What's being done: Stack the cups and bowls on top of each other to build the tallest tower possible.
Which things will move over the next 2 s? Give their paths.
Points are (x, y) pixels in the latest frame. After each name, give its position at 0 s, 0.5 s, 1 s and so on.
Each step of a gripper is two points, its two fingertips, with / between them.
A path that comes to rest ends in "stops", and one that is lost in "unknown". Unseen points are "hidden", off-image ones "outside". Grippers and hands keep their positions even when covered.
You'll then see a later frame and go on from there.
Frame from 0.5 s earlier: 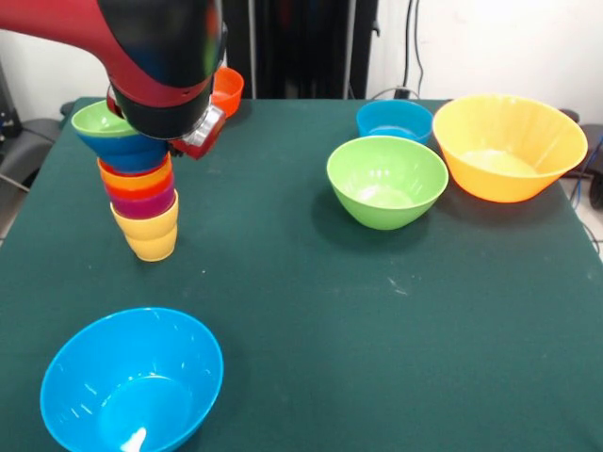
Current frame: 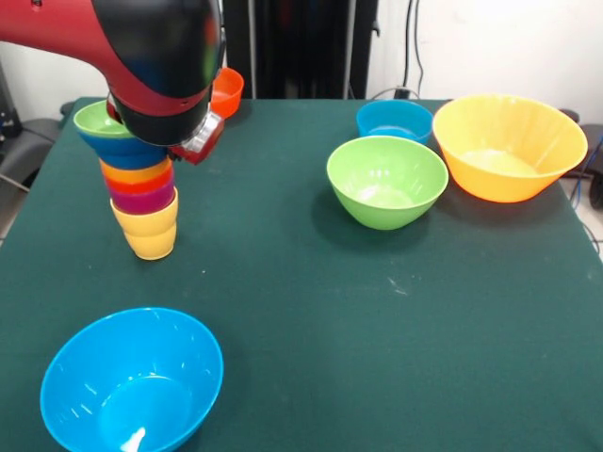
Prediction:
gripper: (169, 157)/(168, 157) (168, 157)/(167, 156) (169, 157)/(167, 156) (185, 166)/(153, 148) (187, 168)/(155, 150)

